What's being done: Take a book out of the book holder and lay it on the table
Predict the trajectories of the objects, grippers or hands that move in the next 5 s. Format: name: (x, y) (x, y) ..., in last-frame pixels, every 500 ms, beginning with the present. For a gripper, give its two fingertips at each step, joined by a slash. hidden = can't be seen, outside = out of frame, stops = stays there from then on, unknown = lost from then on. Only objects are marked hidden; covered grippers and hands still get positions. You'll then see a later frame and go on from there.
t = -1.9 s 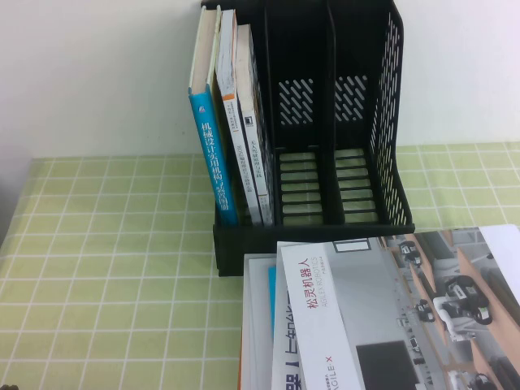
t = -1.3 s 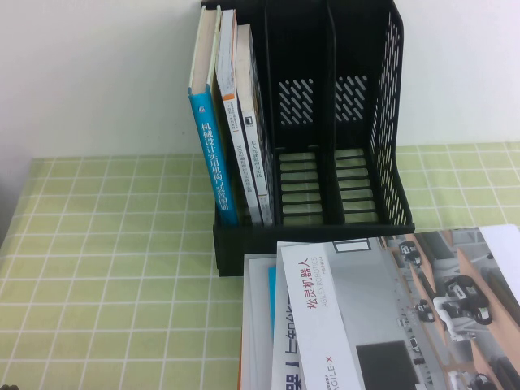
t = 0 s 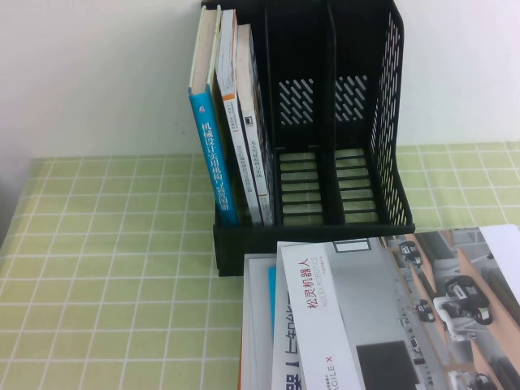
white paperback with brown cover picture: (255, 124) (255, 124) (255, 124) (255, 124) (255, 124) (254, 124) (250, 124) (257, 122) (262, 119) (262, 108) (258, 4)
robot's left gripper: outside outside (1, 203)/(1, 203) (101, 143)/(101, 143) (218, 73)/(218, 73) (236, 77)/(236, 77) (227, 79)/(227, 79) (228, 78)/(228, 78) (228, 79)/(228, 79) (231, 78)/(231, 78) (212, 36)/(212, 36)
robot's right gripper: outside outside outside outside (370, 198)/(373, 196) (275, 148)/(293, 138) (238, 133)/(260, 121) (243, 132)/(265, 120) (247, 133)/(270, 123) (246, 108)/(254, 105) outside

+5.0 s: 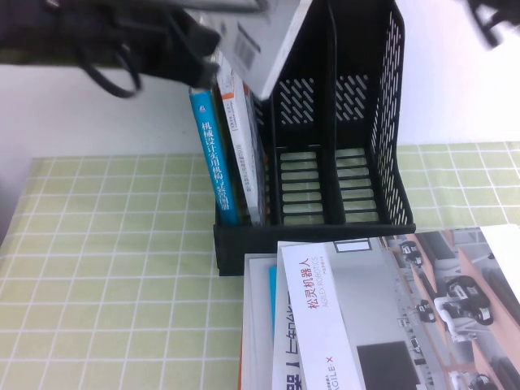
white paperback with brown cover picture: (258, 4) (256, 79) (413, 123) (423, 229) (427, 311) (427, 314) stops
robot's left gripper: (212, 36)/(212, 36) outside (87, 113)/(87, 113) (84, 167)/(84, 167) (78, 168)/(78, 168) (83, 182)/(83, 182) (58, 198)/(58, 198) (50, 338)/(50, 339) (75, 368)/(75, 368) stops
robot's right gripper: outside (269, 141)/(271, 127) (450, 81)/(454, 64) (449, 169)/(452, 154) (399, 352)/(401, 338) outside/(401, 328) outside outside (468, 381)/(468, 380) (468, 380)/(468, 380) outside

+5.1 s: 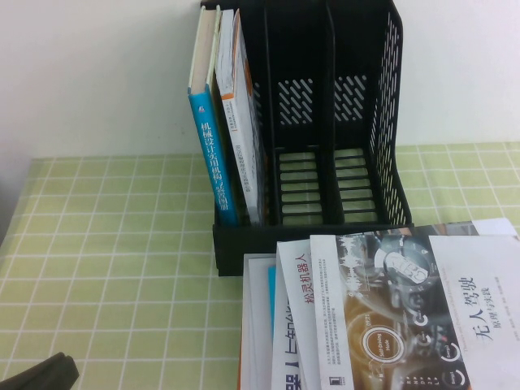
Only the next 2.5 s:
robot's left gripper: (75, 368)/(75, 368) (75, 368)/(75, 368) (82, 377)/(82, 377) (83, 378)/(83, 379) (83, 379)/(83, 379) (41, 365)/(41, 365)

